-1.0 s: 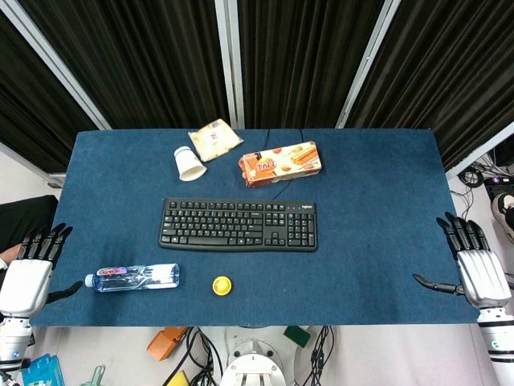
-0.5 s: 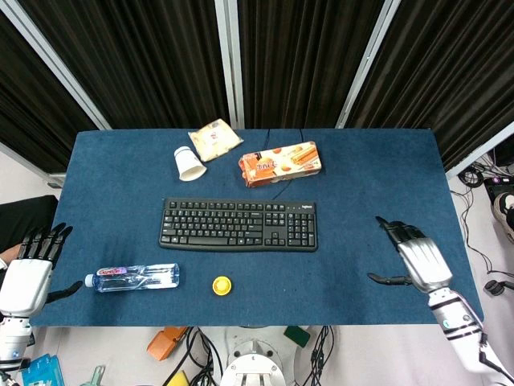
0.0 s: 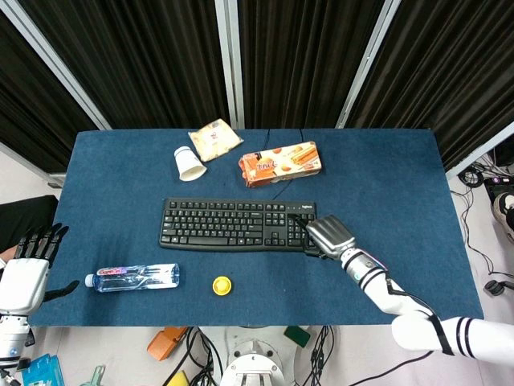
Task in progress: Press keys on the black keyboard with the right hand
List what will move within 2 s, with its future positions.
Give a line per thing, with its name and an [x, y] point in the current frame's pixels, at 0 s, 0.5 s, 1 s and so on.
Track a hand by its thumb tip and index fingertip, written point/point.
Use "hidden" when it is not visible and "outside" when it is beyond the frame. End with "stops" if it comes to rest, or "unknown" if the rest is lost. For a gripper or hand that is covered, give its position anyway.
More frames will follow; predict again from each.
right robot hand: [305, 250]/[290, 216] [277, 249]/[263, 220] [263, 248]/[250, 221] [272, 241]/[259, 210] [329, 240]/[334, 195]

